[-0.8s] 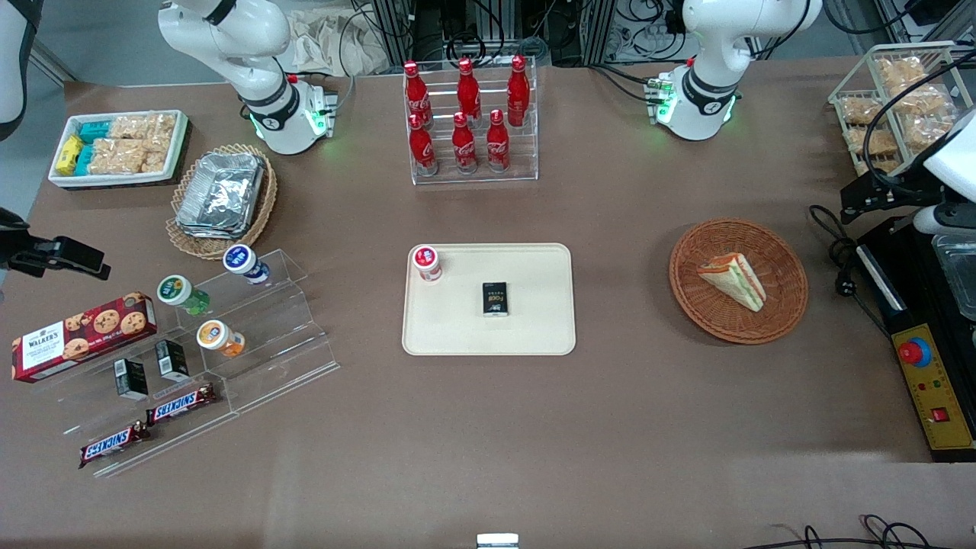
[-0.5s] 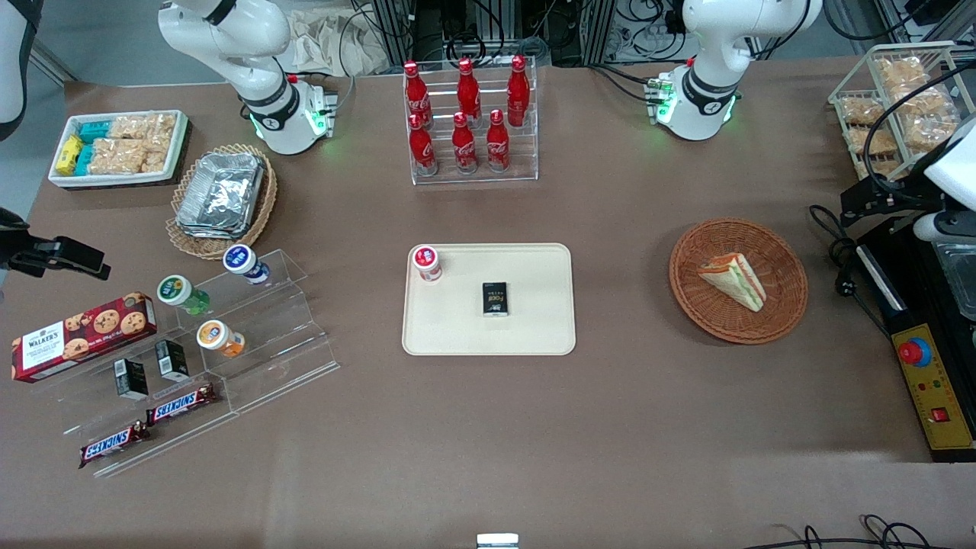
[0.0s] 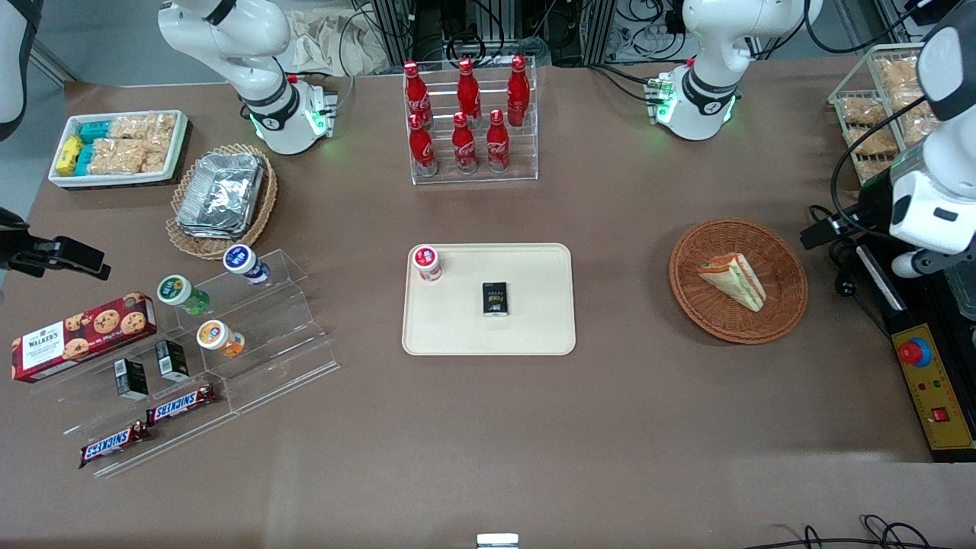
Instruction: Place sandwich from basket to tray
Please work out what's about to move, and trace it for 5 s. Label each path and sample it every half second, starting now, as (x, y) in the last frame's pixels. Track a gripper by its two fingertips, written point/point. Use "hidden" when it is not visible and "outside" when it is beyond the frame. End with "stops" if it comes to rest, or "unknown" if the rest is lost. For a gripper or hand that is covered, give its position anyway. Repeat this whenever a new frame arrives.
triangular sandwich: (734, 279) (734, 279) (734, 279) (734, 279) (734, 279) (737, 281) (745, 284) (755, 278) (767, 264) (742, 261) (675, 272)
gripper: (805, 246)/(855, 224) (765, 272)/(789, 235) (748, 291)/(764, 256) (733, 299)/(748, 265) (729, 293)/(743, 261) (735, 293)/(741, 278) (744, 290)/(744, 290) (749, 284)/(750, 283) (762, 270)/(763, 269) (755, 242)/(756, 242) (666, 247)/(667, 247)

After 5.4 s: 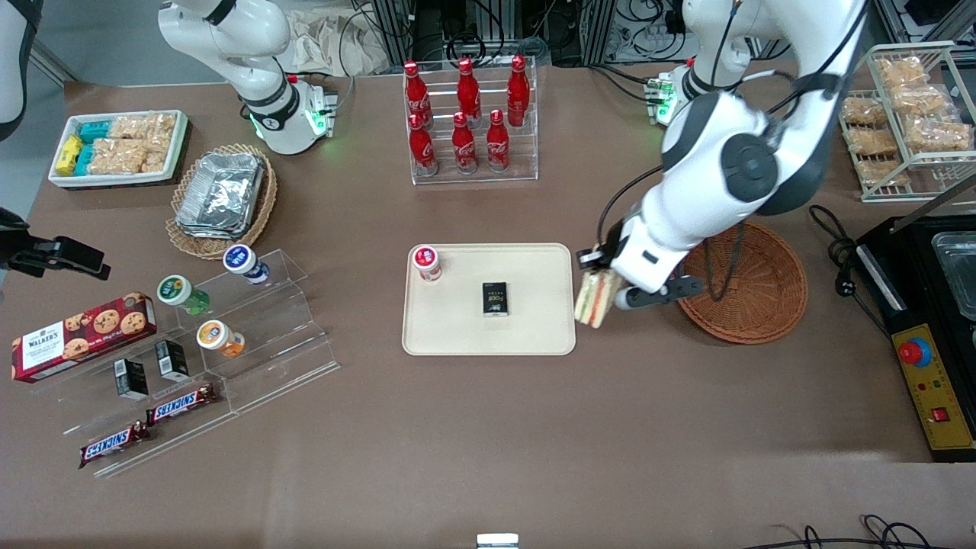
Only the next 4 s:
triangular sandwich: (596, 294) (546, 304) stops
gripper: (589, 272)/(590, 272) (535, 297)/(536, 297) (538, 308)/(539, 308) (539, 302)/(539, 302) (529, 312)/(549, 298) (549, 323)/(579, 298) (663, 303)/(701, 270) (740, 263)/(793, 251) (788, 192)/(848, 200)

